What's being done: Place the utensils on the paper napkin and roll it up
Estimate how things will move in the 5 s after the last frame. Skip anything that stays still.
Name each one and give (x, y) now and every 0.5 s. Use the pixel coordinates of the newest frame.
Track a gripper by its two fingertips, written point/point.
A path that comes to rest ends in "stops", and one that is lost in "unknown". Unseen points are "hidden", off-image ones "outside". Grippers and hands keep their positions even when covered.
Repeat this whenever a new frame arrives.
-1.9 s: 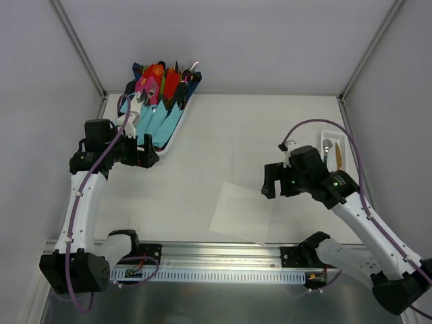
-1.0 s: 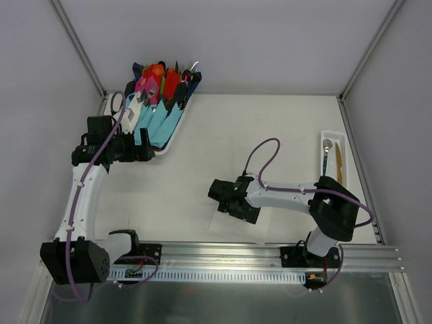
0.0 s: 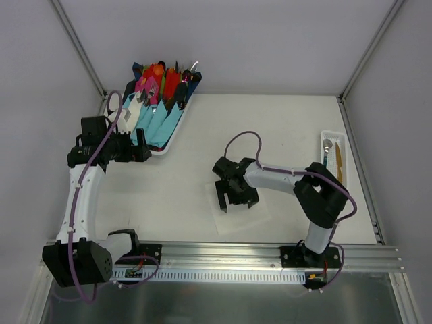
white paper napkin: (238, 202) (238, 184) (238, 178) stops
robot's right gripper: (227, 210)/(249, 205) (231, 191)/(250, 181) (229, 181)/(247, 171) (277, 131)/(300, 131) (326, 160)/(337, 164) (330, 160)/(337, 163) (334, 162)/(342, 165) (330, 165)/(339, 168) (328, 162)/(335, 165) (333, 162)/(338, 164) (330, 167)/(335, 169)

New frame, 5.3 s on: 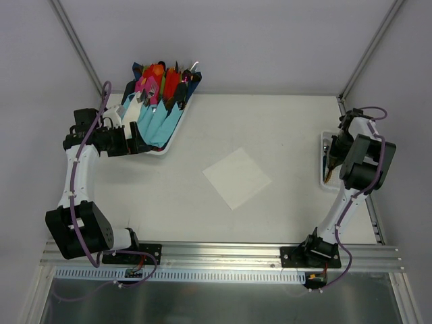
gold knife: (332, 161) (334, 159) (313, 156) (253, 162) (239, 170) stops
robot's left gripper: (130, 151)/(149, 148) (130, 150)/(149, 148) (128, 149)/(148, 147) (125, 151)/(145, 147) (126, 156)/(146, 150) (125, 156)/(145, 150) (124, 156)/(145, 150) (124, 156)/(145, 150) (124, 156)/(145, 150) (126, 154)/(146, 150) (173, 160)/(178, 160)
robot's right gripper: (332, 168)/(332, 168) (338, 164)/(338, 164) (317, 153)/(317, 153) (250, 166)/(250, 166) (241, 174)/(241, 174) (239, 174)/(239, 174) (241, 174)/(242, 174) (238, 175)/(243, 175) (236, 161)/(244, 162) (300, 140)/(304, 142) (245, 160)/(247, 160)

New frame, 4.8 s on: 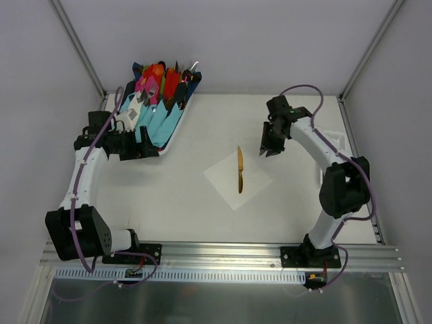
robot's left gripper: (144, 156)/(159, 154) (199, 165)/(200, 165) (211, 171)/(212, 171) (213, 172)/(213, 172) (213, 172)/(213, 172) (213, 172)/(213, 172) (212, 147)/(220, 149) (195, 140)/(207, 150) (190, 145)/(202, 154) (189, 147)/(201, 153) (188, 145)/(200, 151)
robot's right gripper: (262, 154)/(267, 155) (231, 155)/(232, 155) (227, 155)/(227, 155) (236, 152)/(236, 152) (239, 153)/(239, 153) (239, 152)/(240, 152) (276, 113)/(280, 115) (333, 163)/(337, 165) (332, 153)/(336, 155) (326, 151)/(331, 153) (324, 152)/(327, 153)

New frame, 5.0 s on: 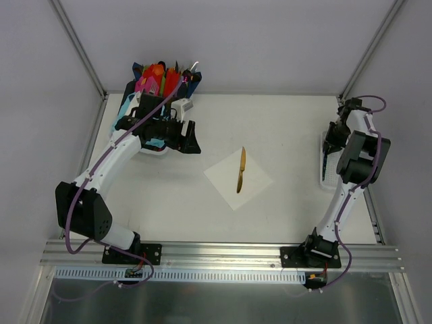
spoon with teal handle: (325, 159) (325, 157) (304, 115) (240, 128) (201, 134) (201, 134) (200, 136) (201, 137) (203, 138) (212, 147) (229, 157)
robot's left gripper: (189, 145)/(201, 151) (179, 137)/(194, 141) (171, 120)/(179, 125) (198, 153)/(200, 162) (200, 148)/(200, 155) (201, 148)/(200, 153) (202, 145)/(201, 149) (202, 143)/(201, 146) (202, 142)/(203, 142) (213, 150)/(213, 150) (231, 160)/(232, 160)
robot's right gripper: (324, 152)/(328, 153) (328, 150)/(329, 151) (308, 107)/(309, 107) (218, 125)/(219, 125) (201, 122)/(201, 122) (201, 120)/(201, 120) (201, 124)/(201, 124) (201, 128)/(200, 128) (202, 129)/(200, 127) (244, 120)/(262, 121) (263, 154)/(286, 156)

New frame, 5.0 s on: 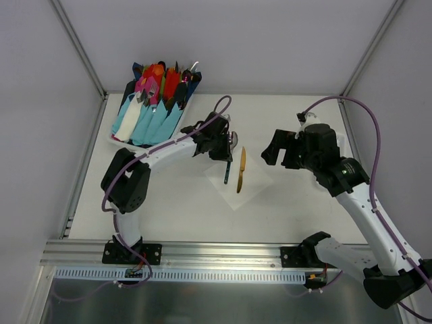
spoon with teal handle: (230, 157) (234, 161) (236, 165) stops
robot's left gripper: (231, 161)/(232, 161) (234, 164)/(235, 164) (236, 168)/(237, 168) (236, 167)/(237, 167) (239, 169)/(240, 168) (238, 169)/(240, 169) (236, 170)/(241, 170) (231, 149)/(247, 150) (212, 168)/(216, 177) (228, 210)/(227, 215) (234, 212)/(233, 216)
robot's right gripper: (264, 154)/(287, 156) (267, 154)/(290, 157) (266, 156)/(289, 160) (265, 158)/(286, 161) (265, 159)/(287, 162) (266, 159)/(287, 163) (266, 158)/(287, 162) (269, 156)/(290, 160) (267, 155)/(287, 159) (272, 159)/(291, 166) (275, 162)/(293, 170)

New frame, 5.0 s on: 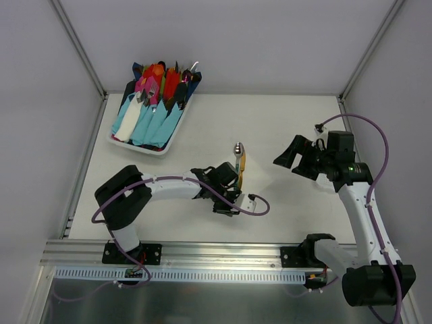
robot's left gripper: (234, 212)/(233, 216) (237, 209)/(236, 213) (238, 210)/(238, 211) (236, 220)/(236, 221) (244, 193)/(243, 194) (243, 185)/(243, 186) (242, 184)/(242, 184) (243, 181)/(243, 182) (242, 181)/(242, 182) (235, 170)/(236, 175) (233, 185)/(235, 186)
robot's right gripper: (275, 162)/(293, 170) (276, 163)/(293, 171) (277, 162)/(294, 171) (277, 163)/(293, 172) (275, 168)/(290, 177) (272, 183)/(277, 186) (254, 191)/(255, 192) (247, 189)/(247, 189) (242, 195)/(242, 195) stops

